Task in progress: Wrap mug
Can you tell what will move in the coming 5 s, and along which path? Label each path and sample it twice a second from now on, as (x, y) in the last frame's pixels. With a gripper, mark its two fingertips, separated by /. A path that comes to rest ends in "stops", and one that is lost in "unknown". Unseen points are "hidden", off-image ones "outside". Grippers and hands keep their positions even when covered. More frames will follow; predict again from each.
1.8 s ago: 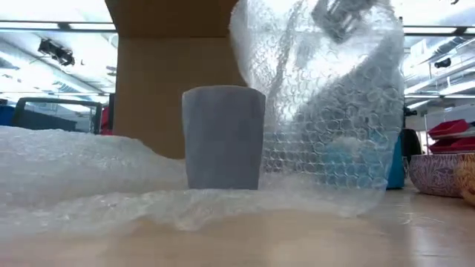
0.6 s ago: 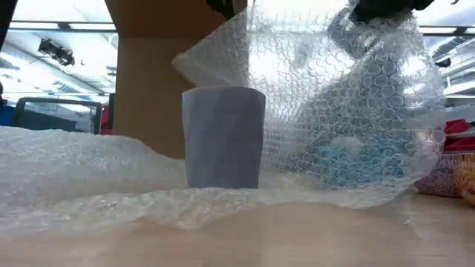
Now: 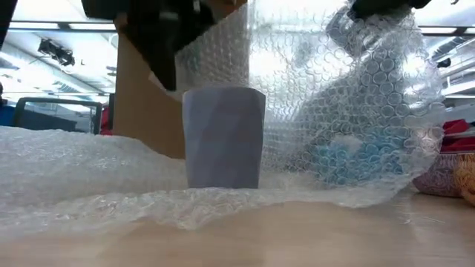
bubble wrap sheet: (237, 133) (235, 133) (221, 139) (212, 146) (210, 148) (212, 148) (215, 149) (218, 149) (209, 157) (196, 167) (192, 167)
left gripper: (171, 90)/(221, 83) (165, 85)/(192, 78) (187, 63)/(198, 59) (214, 60)/(222, 56) (228, 68)/(237, 63) (228, 70)/(237, 66) (230, 66)/(239, 65) (236, 59)/(246, 59) (239, 63)/(249, 60) (243, 69)/(253, 63) (244, 69)/(255, 62)
right gripper: (353, 56)/(361, 54) (349, 54)/(358, 52) (337, 49)/(346, 47) (328, 44)/(337, 42) (317, 35)/(326, 34) (312, 23)/(321, 23) (334, 14)/(350, 27) (373, 5)/(405, 46) (323, 46)/(332, 69) (271, 54)/(280, 63) (254, 43)/(265, 51)

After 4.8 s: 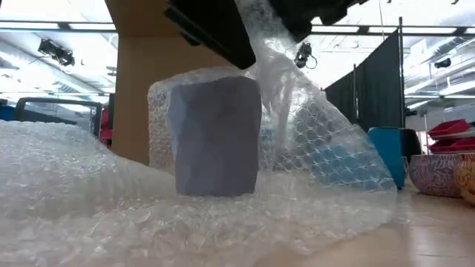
bubble wrap sheet: (191, 168) (192, 166) (193, 165) (193, 164) (193, 161) (193, 159) (194, 158) (195, 155) stops
left gripper: (244, 69)/(255, 62) outside outside (102, 89)/(134, 69) (90, 63)/(121, 42) (101, 88)/(125, 43) (136, 124)/(135, 74) (138, 125)/(144, 116) (147, 135)/(154, 126) (156, 144)/(164, 136) (153, 131)/(161, 123)
right gripper: (260, 44)/(271, 51) (248, 43)/(258, 52) (241, 43)/(251, 52) (242, 43)/(252, 52) (242, 43)/(252, 52) (242, 43)/(252, 52) (246, 31)/(263, 42) (260, 2)/(302, 9) (251, 11)/(278, 23) (242, 20)/(253, 36) (256, 16)/(266, 33)

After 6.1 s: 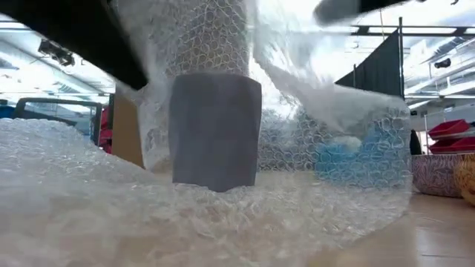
grey faceted mug: (215, 133) (212, 131) (211, 131) (206, 129) (208, 130) (211, 133) (211, 135) (211, 135) (211, 135) (209, 135) (206, 133)
bubble wrap sheet: (196, 154) (193, 153) (193, 154) (190, 144) (187, 149) (186, 146) (179, 142) (178, 141) (177, 140) (175, 145) (177, 150)
left gripper: (140, 89)/(147, 82) (148, 88)/(157, 80) (120, 136)/(127, 130) (65, 167)/(132, 156) (12, 160)/(147, 151) (14, 133)/(143, 138) (2, 127)/(135, 149) (0, 126)/(134, 151) (0, 125)/(134, 152) (0, 118)/(128, 157) (0, 100)/(112, 168)
right gripper: (301, 0)/(315, 16) (245, 39)/(281, 79) (274, 113)/(283, 122) (237, 87)/(249, 97) (222, 81)/(234, 89) outside outside outside outside (121, 10)/(152, 23) (108, 36)/(147, 37)

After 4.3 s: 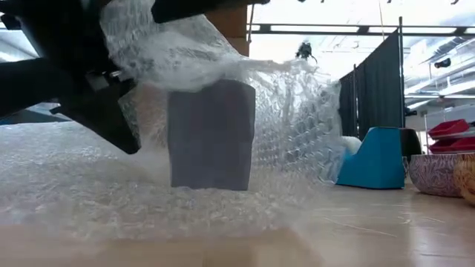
grey faceted mug: (211, 135) (207, 134) (206, 133) (206, 134) (206, 134) (206, 134) (206, 134) (206, 134) (204, 134) (201, 133) (197, 132)
bubble wrap sheet: (174, 142) (176, 148) (180, 143) (209, 134) (212, 134) (189, 139) (169, 140) (156, 138) (152, 139) (148, 142) (144, 145)
left gripper: (0, 125)/(134, 153) (0, 107)/(118, 163) (0, 58)/(110, 141) (11, 19)/(129, 89) (35, 8)/(154, 62) (63, 2)/(172, 54) (50, 13)/(179, 53) (80, 35)/(178, 51) (159, 51)/(174, 48) (153, 58)/(169, 52) (147, 66)/(163, 57)
right gripper: (126, 0)/(154, 18) (113, 25)/(149, 32) outside outside outside (278, 41)/(304, 63) (251, 37)/(273, 51) (218, 24)/(233, 29) (206, 17)/(218, 20) (201, 31)/(213, 34) (195, 45)/(208, 47)

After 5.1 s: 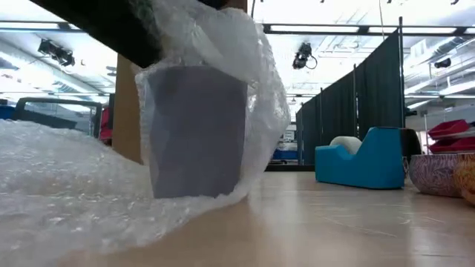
grey faceted mug: (197, 132) (197, 132) (197, 132) (197, 132) (197, 132) (197, 132) (197, 132) (197, 132) (197, 132) (208, 130) (226, 128)
bubble wrap sheet: (143, 146) (142, 146) (141, 147) (140, 148) (140, 148) (140, 148) (140, 148) (140, 148) (140, 148) (145, 150) (153, 155)
left gripper: (146, 67)/(162, 58) (94, 42)/(147, 37) outside outside outside outside (106, 67)/(128, 61) (105, 66)/(128, 62) (110, 66)/(130, 63) (130, 77)/(146, 75) (158, 99)/(171, 94)
right gripper: (194, 48)/(207, 50) (197, 63)/(209, 65) (203, 86)/(215, 87) (198, 103)/(210, 104) (198, 103)/(210, 104) (198, 103)/(210, 104) (199, 100)/(211, 101) outside (183, 36)/(195, 38) (197, 51)/(210, 54) (219, 78)/(234, 81)

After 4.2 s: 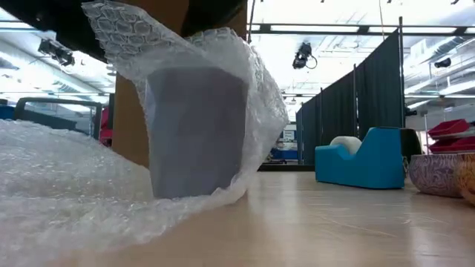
grey faceted mug: (197, 132) (215, 129) (234, 127) (252, 124) (279, 132) (274, 133) (272, 133) (271, 133) (268, 131) (277, 127) (277, 126)
bubble wrap sheet: (140, 148) (148, 152) (156, 156) (165, 161) (198, 182) (196, 183) (195, 184) (199, 183) (219, 179) (234, 176) (223, 173)
left gripper: (114, 65)/(132, 63) (141, 86)/(156, 83) (169, 108)/(180, 102) (197, 129)/(204, 122) (227, 167)/(234, 159) (186, 143)/(194, 136) (150, 136)/(158, 129) (146, 138)/(154, 132) (148, 136)/(156, 130) (148, 139)/(162, 121) (120, 176)/(157, 127)
right gripper: (183, 36)/(195, 38) (206, 62)/(219, 65) (228, 89)/(243, 92) (250, 115)/(267, 119) (274, 115)/(288, 116) (267, 104)/(280, 105) (267, 76)/(280, 77) (272, 80)/(285, 81) (269, 83)/(283, 84) (273, 72)/(288, 73) (276, 104)/(291, 105)

